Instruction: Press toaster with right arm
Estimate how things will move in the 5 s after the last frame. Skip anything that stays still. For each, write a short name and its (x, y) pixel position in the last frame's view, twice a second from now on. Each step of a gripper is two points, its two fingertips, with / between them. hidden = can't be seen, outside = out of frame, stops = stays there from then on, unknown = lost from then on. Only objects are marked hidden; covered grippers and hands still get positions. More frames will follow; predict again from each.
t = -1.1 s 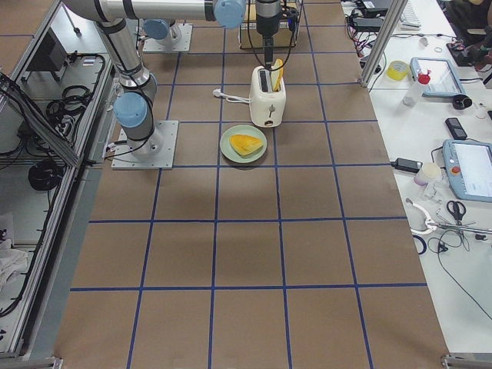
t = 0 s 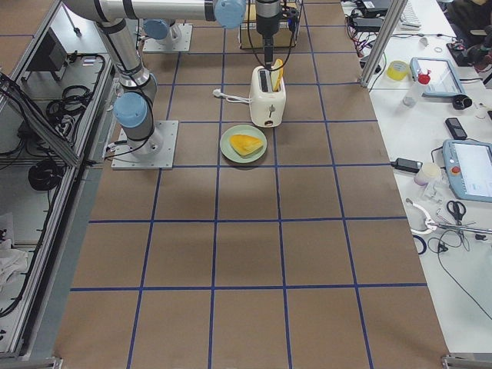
robot gripper: (268, 65)/(270, 65) (272, 72)/(274, 72) (276, 78)/(278, 78) (280, 85)/(282, 85) (281, 89)/(284, 89) (281, 96)/(283, 96) (281, 104)/(283, 104) (278, 109)/(281, 109) (276, 112)/(278, 112) (274, 114)/(276, 114) (273, 117)/(276, 117)

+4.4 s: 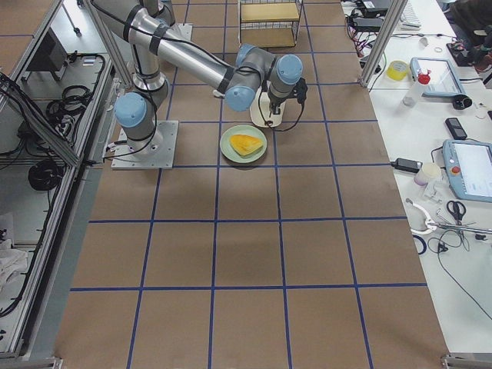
robot gripper: (274, 114)/(276, 114) (273, 116)/(276, 116) (273, 119)/(275, 119) (273, 119)/(276, 119) (274, 119)/(276, 119) (274, 112)/(276, 112) (273, 98)/(275, 98) (272, 87)/(274, 87) (271, 75)/(274, 75) (271, 63)/(274, 63) (273, 64)/(275, 64)

